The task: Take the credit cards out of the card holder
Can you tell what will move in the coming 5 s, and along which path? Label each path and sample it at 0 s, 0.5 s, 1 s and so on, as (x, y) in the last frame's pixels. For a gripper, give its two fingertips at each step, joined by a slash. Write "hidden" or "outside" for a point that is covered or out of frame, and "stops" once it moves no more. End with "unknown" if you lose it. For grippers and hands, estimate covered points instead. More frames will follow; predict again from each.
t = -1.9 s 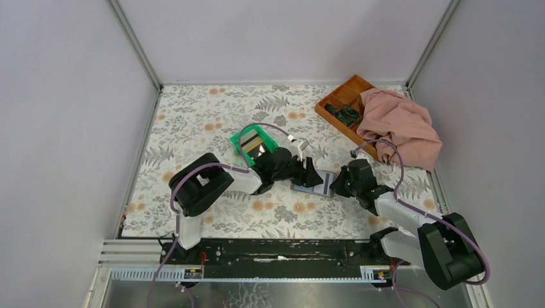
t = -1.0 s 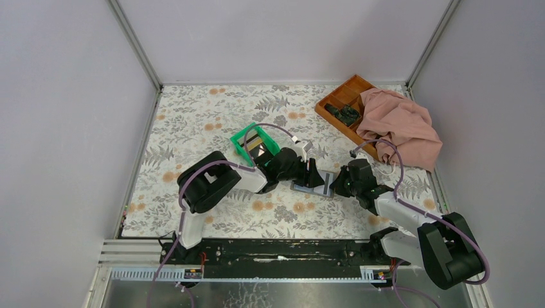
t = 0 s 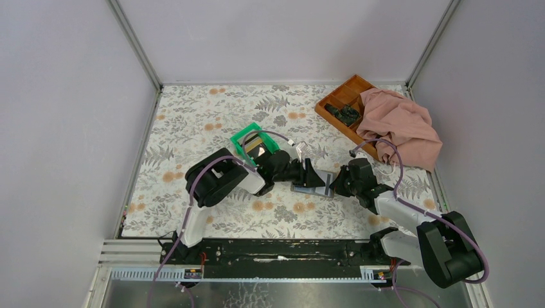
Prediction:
white card with black stripe: (322, 183) (322, 183) (321, 183) (319, 182) (319, 182) (318, 182) (319, 182) (318, 181) (308, 177) (296, 164) (272, 129)
robot's left gripper: (319, 183)/(325, 184) (323, 182)/(328, 181) (320, 183)/(324, 182) (315, 182)/(318, 181) (310, 178)/(311, 178) (310, 179)/(310, 179) (311, 180)/(315, 179) (316, 182)/(316, 182) (303, 175)/(303, 175) (296, 166)/(296, 166) (267, 129)/(267, 129)

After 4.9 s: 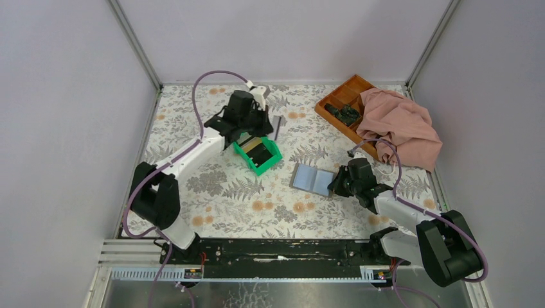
white card with black stripe: (274, 128) (262, 136) (257, 143) (259, 148) (260, 149) (263, 152) (265, 154) hidden hidden hidden hidden
robot's left gripper: (274, 129)/(274, 129) (259, 136)/(259, 136) (253, 141)/(253, 141) (255, 149)/(255, 149) (254, 146)/(254, 146) (249, 145)/(252, 147) (253, 137)/(257, 139) (279, 130)/(296, 142) (274, 153)/(296, 160) (280, 158)/(300, 164) (281, 158)/(302, 164)
robot's right gripper: (329, 186)/(329, 186) (329, 186)/(329, 186) (328, 186)/(328, 186) (328, 185)/(328, 185) (328, 185)/(328, 185) (328, 185)/(328, 185) (328, 186)/(328, 186) (322, 167)/(334, 168) (308, 171)/(308, 171) (302, 182)/(302, 182) (315, 173)/(315, 173)

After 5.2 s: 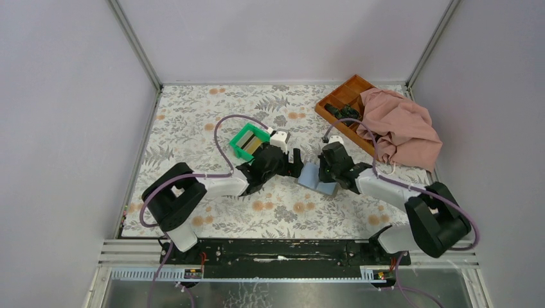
robot's left gripper: (282, 159)/(302, 164) (282, 161)/(302, 165) (282, 159)/(303, 163) (290, 163)/(298, 164) (296, 165)/(299, 166) (296, 165)/(299, 166) (302, 169)/(304, 169) (300, 171)/(301, 171) (294, 173)/(294, 173) stops
robot's right gripper: (320, 173)/(320, 173) (316, 198)/(316, 198) (333, 182)/(333, 182) (333, 164)/(333, 164) (336, 158)/(338, 159) (326, 167)/(327, 167) (318, 162)/(318, 162) (311, 171)/(311, 171) stops

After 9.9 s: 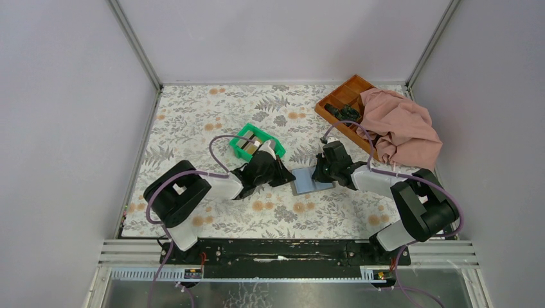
robot's left gripper: (295, 178)/(295, 178) (295, 181)/(295, 181) (297, 180)/(297, 180) (296, 182)/(296, 182) (296, 183)/(296, 183) (299, 182)/(299, 182) (301, 180)/(301, 180) (304, 178)/(304, 178) (305, 177)/(305, 177) (306, 176)/(306, 176) (322, 168)/(322, 168)

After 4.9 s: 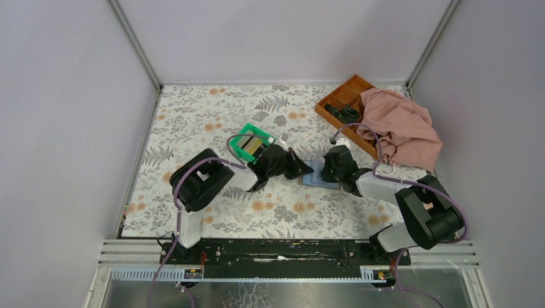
blue card holder: (322, 174) (313, 185) stops
robot's left gripper: (314, 170)/(314, 170) (325, 172)/(325, 172) (330, 174)/(330, 174) (330, 176)/(330, 176) (332, 172)/(332, 172) (300, 161)/(300, 161) (314, 180)/(314, 180) (322, 191)/(322, 191) (313, 189)/(324, 190) (304, 170)/(308, 170) (302, 177)/(305, 177)
robot's right gripper: (321, 173)/(321, 173) (316, 180)/(316, 180) (323, 184)/(323, 184) (330, 183)/(330, 183) (334, 180)/(334, 180) (333, 182)/(333, 182) (331, 180)/(333, 180) (329, 178)/(333, 178) (324, 188)/(324, 188) stops

